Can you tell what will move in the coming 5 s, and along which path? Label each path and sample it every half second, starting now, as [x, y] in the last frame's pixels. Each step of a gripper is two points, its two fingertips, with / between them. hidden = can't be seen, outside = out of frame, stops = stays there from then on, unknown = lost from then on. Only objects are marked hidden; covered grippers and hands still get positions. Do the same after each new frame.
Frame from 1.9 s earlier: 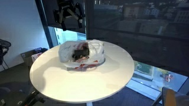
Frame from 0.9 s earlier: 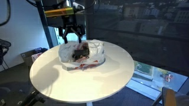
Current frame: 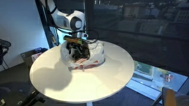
black rectangular box: [82, 53] [82, 53] [82, 53] [82, 53] [82, 54] [81, 53] [75, 51] [64, 48] [55, 47] [53, 48] [55, 49]
gripper: [80, 57]/[71, 54] [76, 56]/[69, 53] [80, 56]/[74, 51] [83, 55]/[78, 50] [84, 57]/[79, 52] [84, 57]/[81, 53] [76, 55]/[76, 54] [66, 53]/[65, 53] [56, 53]/[55, 52] [51, 54]/[50, 53] [56, 57]/[55, 57]

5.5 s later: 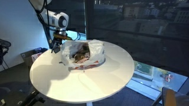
black rectangular box: [57, 49] [58, 56] stops
red plush vegetable with green leaves: [86, 49] [86, 49] [86, 49] [86, 49] [86, 49] [86, 49] [86, 49] [88, 51] [88, 52] [88, 52] [83, 53]
gripper: [57, 54]/[53, 53] [62, 51]/[53, 50] [68, 43]/[58, 43] [70, 35]/[61, 35] [74, 41]/[63, 40] [81, 53]/[73, 50] [90, 57]/[83, 53] [95, 56]/[89, 52] [97, 57]/[93, 54] [95, 55]/[93, 55] [85, 55]/[84, 54]

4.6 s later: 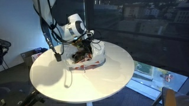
red plush vegetable with green leaves: [88, 52] [81, 53] [71, 52] [66, 45] [67, 38] [60, 39] [53, 43] [58, 49] hidden hidden hidden
gripper: [94, 55]/[93, 55] [82, 54]/[81, 54] [71, 50]/[69, 50] [66, 42]/[64, 42] [68, 35]/[66, 35] [59, 35]/[57, 36] [56, 40]/[55, 41] [63, 43]/[58, 44] [66, 38]/[57, 40] [71, 41]/[60, 41] [81, 51]/[71, 49]

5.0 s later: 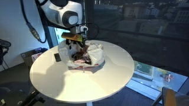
white plastic bag: [82, 54] [82, 55] [84, 56] [85, 55] stops
brown plush animal: [79, 56] [79, 57] [79, 58] [79, 58] [79, 57] [80, 53] [80, 51] [80, 45] [79, 38] [78, 29] [68, 34]
gripper: [81, 51]/[71, 49] [83, 58]/[74, 56] [83, 60]/[77, 58] [81, 61]/[79, 60] [79, 59]/[77, 59] [80, 53]/[78, 53] [80, 51]/[79, 51] [81, 47]/[81, 47] [82, 36]/[81, 36] [78, 29]/[77, 29] [69, 29]/[67, 29]

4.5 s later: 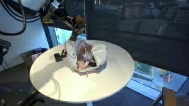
brown plush animal: [78, 29] [67, 34] [57, 40] [57, 44] [59, 48] [61, 50] stops
gripper: [77, 29]/[76, 29] [68, 29]/[66, 29] [56, 37]/[55, 37] [60, 48]/[58, 49] [66, 44]/[59, 44] [71, 35]/[62, 35] [77, 35]/[68, 34] [76, 46]/[68, 42] [84, 50]/[78, 44] [91, 58]/[86, 52] [98, 63]/[93, 58]

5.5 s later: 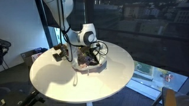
purple floral cloth with tags: [87, 59] [87, 58] [85, 57] [85, 52] [84, 38] [77, 23] [63, 25] [58, 41] [57, 54] [56, 58] [56, 59]
gripper: [98, 65]/[94, 61] [97, 63]/[96, 61] [90, 59]/[89, 59] [86, 51]/[86, 50] [86, 32]/[85, 31] [77, 10]/[76, 10] [58, 13]/[57, 13] [58, 34]/[56, 34] [58, 49]/[55, 49] [61, 46]/[53, 46] [68, 39]/[57, 39]

